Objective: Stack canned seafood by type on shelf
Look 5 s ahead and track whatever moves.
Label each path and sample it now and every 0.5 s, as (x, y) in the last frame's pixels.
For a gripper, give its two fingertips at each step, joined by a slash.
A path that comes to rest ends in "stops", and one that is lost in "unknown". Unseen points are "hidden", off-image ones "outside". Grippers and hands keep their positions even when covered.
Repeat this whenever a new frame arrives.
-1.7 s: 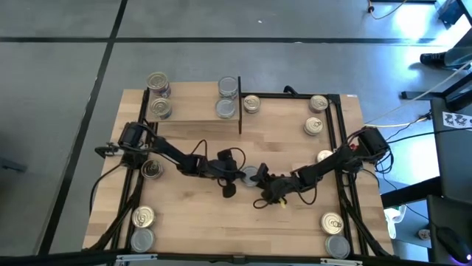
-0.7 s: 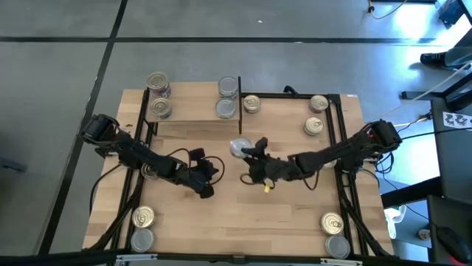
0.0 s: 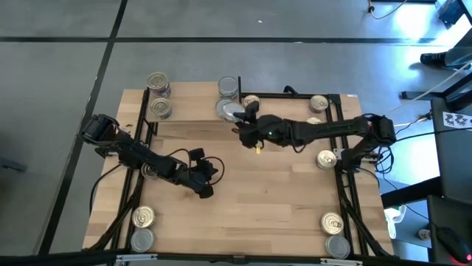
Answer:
plain silver can: (233, 112) (230, 108) (226, 103) stops
robot's left gripper: (218, 170)/(218, 170) (218, 170)/(218, 170) (218, 170)/(218, 170) (218, 170)/(218, 170) (218, 170)/(218, 170) (218, 170)/(218, 170) (212, 166)/(214, 173) (164, 166)/(169, 171) (153, 168)/(156, 171) (164, 174)/(165, 177) (198, 177)/(199, 179)
robot's right gripper: (234, 122)/(234, 115) (226, 113)/(226, 106) (228, 112)/(227, 101) (227, 115)/(226, 101) (230, 115)/(229, 101) (252, 156)/(250, 141) (263, 180)/(261, 167) (257, 171)/(254, 160) (252, 172)/(249, 159) (252, 178)/(251, 165) (253, 182)/(251, 169)

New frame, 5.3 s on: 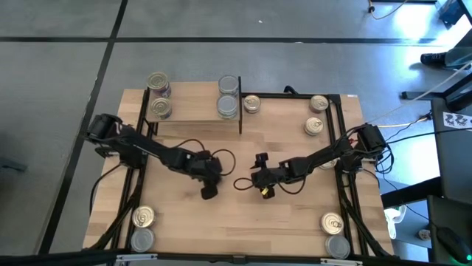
purple can with gold lid: hidden hidden (221, 179) (222, 178) (225, 178) (225, 177) (225, 175) (225, 174) (225, 171) (225, 159) (226, 160)
robot's left gripper: (216, 178)/(217, 181) (219, 177)/(219, 180) (217, 170)/(218, 177) (216, 174)/(216, 182) (217, 174)/(217, 182) (217, 173)/(218, 181) (217, 172)/(218, 180) (218, 172)/(218, 179) (214, 169)/(214, 177) (199, 160)/(202, 166) (208, 165)/(210, 173)
robot's right gripper: (253, 182)/(250, 169) (249, 184)/(247, 171) (246, 185)/(243, 171) (240, 186)/(237, 172) (235, 186)/(230, 174) (236, 184)/(229, 174) (233, 181)/(226, 173) (230, 179)/(225, 172) (229, 177)/(226, 171) (228, 162)/(226, 154) (228, 165)/(226, 156)

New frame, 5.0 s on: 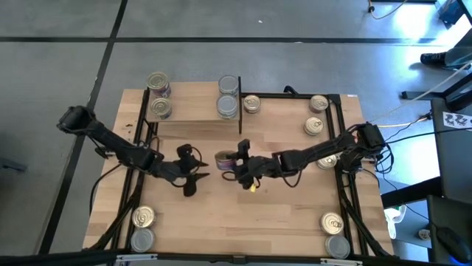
purple can with gold lid: (226, 160) (228, 161) (223, 160) (220, 160) (212, 150) (201, 135) hidden hidden (163, 97) (161, 99) (160, 101)
robot's left gripper: (208, 165)/(210, 173) (215, 152)/(216, 167) (217, 153)/(217, 168) (218, 154)/(218, 165) (212, 147)/(213, 158) (189, 121)/(193, 130) (170, 104)/(176, 112) (162, 92)/(167, 100) (161, 96)/(164, 106) (161, 99)/(165, 111) (162, 103)/(166, 116)
robot's right gripper: (228, 165)/(226, 156) (230, 165)/(229, 156) (224, 164)/(224, 154) (220, 166)/(220, 155) (232, 169)/(231, 155) (260, 174)/(260, 161) (260, 179)/(262, 167) stops

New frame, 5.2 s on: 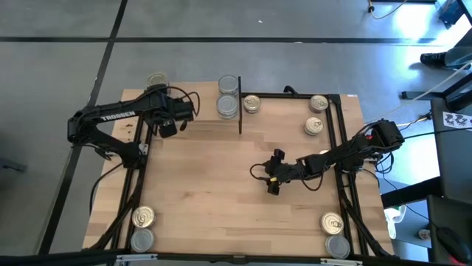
gold pull-tab can: (144, 216) (144, 216) (144, 216) (144, 216) (144, 216) (144, 217) (144, 218) (160, 213) hidden hidden hidden
robot's left gripper: (162, 102)/(166, 115) (164, 99)/(164, 112) (178, 104)/(182, 118) (189, 148)/(192, 162) (166, 196)/(169, 207) (151, 207)/(153, 215) (149, 214)/(149, 219) (163, 207)/(164, 211) (192, 202)/(193, 204) (205, 190)/(205, 191) (213, 183)/(214, 185)

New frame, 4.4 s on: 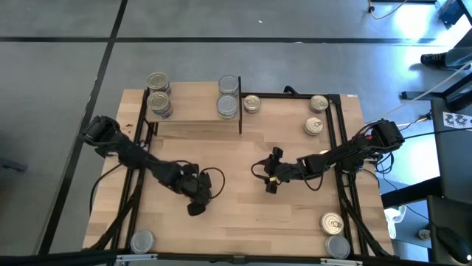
robot's left gripper: (204, 192)/(204, 194) (211, 183)/(211, 185) (217, 180)/(218, 184) (205, 183)/(206, 190) (204, 188)/(204, 194) (204, 184)/(204, 190) stops
robot's right gripper: (256, 175)/(258, 163) (256, 175)/(258, 163) (256, 176)/(258, 163) (251, 178)/(252, 165) (239, 181)/(240, 168) (226, 189)/(226, 175) (222, 191)/(218, 181) (221, 196)/(215, 187) (218, 193)/(212, 185) stops

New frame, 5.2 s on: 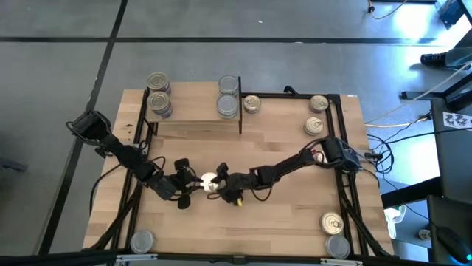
gold pull-tab can: (209, 183) (210, 183) (210, 183) (210, 183) (209, 181) (208, 180) (208, 179) (207, 178) (210, 175) (215, 171) (218, 169)
robot's right gripper: (217, 191)/(211, 181) (217, 193)/(213, 182) (220, 191)/(216, 179) (217, 196)/(213, 183) (219, 198)/(213, 183) (218, 193)/(211, 182) (218, 183)/(211, 173) (213, 183)/(205, 175) (211, 181)/(206, 176) (217, 179)/(212, 173) (226, 172)/(222, 165)

